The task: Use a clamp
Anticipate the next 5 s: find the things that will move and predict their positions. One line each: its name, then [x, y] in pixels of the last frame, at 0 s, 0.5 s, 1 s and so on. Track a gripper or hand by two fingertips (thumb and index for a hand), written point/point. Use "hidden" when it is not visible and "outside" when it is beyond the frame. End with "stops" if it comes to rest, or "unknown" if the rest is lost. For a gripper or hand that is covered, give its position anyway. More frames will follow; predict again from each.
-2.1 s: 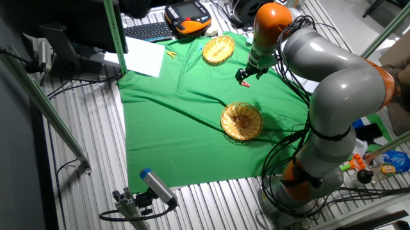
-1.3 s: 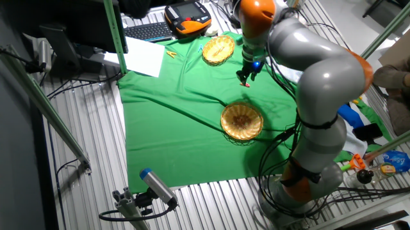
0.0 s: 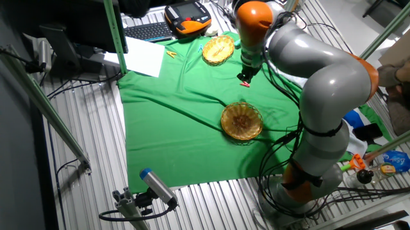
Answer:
black smartphone: [368, 132] [368, 132] [368, 132] [368, 132] [368, 132] [368, 132] [368, 132] [368, 132] [368, 129] [370, 122] [372, 115]
hand on the left: outside outside outside outside outside outside outside outside [386, 112]/[380, 111] [380, 111]/[373, 110] [375, 109]/[366, 110]
gripper: [248, 82]/[248, 82] [248, 82]/[248, 82] [244, 79]/[244, 79] [241, 76]/[241, 76] [241, 76]/[241, 76] [241, 79]/[242, 78] [239, 80]/[240, 79] [239, 79]/[239, 79] [239, 79]/[239, 79] [240, 78]/[241, 77] [245, 80]/[246, 79]

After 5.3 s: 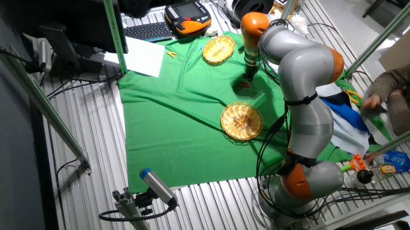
red clothespin: [245, 84] [245, 84] [245, 84] [245, 84] [245, 84] [244, 84] [244, 85] [245, 85] [245, 85] [243, 86] [239, 91]
black smartphone: [373, 111] [360, 108] [361, 105] [365, 107] [374, 114] [372, 117] [371, 118] [370, 119] stops
hand on the left: [371, 109]/[362, 109] [365, 107]/[361, 102] [363, 98]/[359, 98] [363, 98]/[359, 101] [370, 105]/[368, 109] [365, 110]/[363, 115] [368, 112]/[363, 115] [372, 115]/[364, 114] [374, 116]/[364, 114] [368, 112]/[362, 114] [374, 117]/[363, 113]
hand on the right: outside outside outside [379, 116]/[368, 122] [375, 123]/[371, 125] stops
gripper: [248, 81]/[249, 80] [249, 82]/[250, 81] [248, 85]/[249, 84] [248, 86]/[249, 85] [246, 82]/[247, 81] [240, 82]/[242, 80] [238, 84]/[244, 79] [240, 84]/[243, 81] [240, 83]/[242, 82] [239, 83]/[240, 83] [235, 87]/[236, 86]

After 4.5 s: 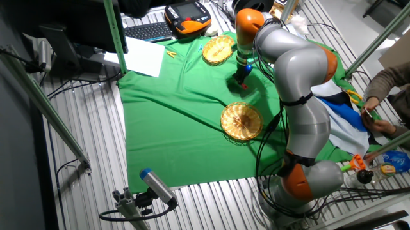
red clothespin: [243, 86] [239, 91] [236, 94] stops
gripper: [239, 83]/[240, 83] [235, 87]/[236, 86] [231, 92]/[233, 91] stops

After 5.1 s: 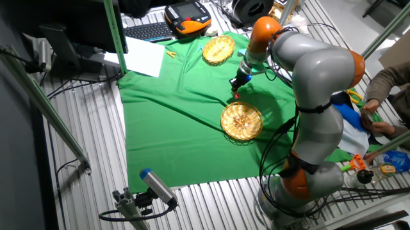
red clothespin: [237, 95] [237, 94] [236, 95] [235, 96] [234, 98] [233, 99] stops

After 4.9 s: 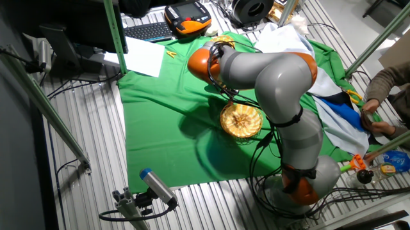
gripper: [230, 95]/[232, 95] [231, 95]/[232, 95] [231, 95]/[232, 95] [231, 95]/[232, 95] [231, 96]/[232, 96] [231, 97]/[232, 97] [229, 96]/[234, 97] [226, 95]/[236, 96] [226, 93]/[236, 94] [230, 88]/[236, 88] [236, 82]/[236, 82]

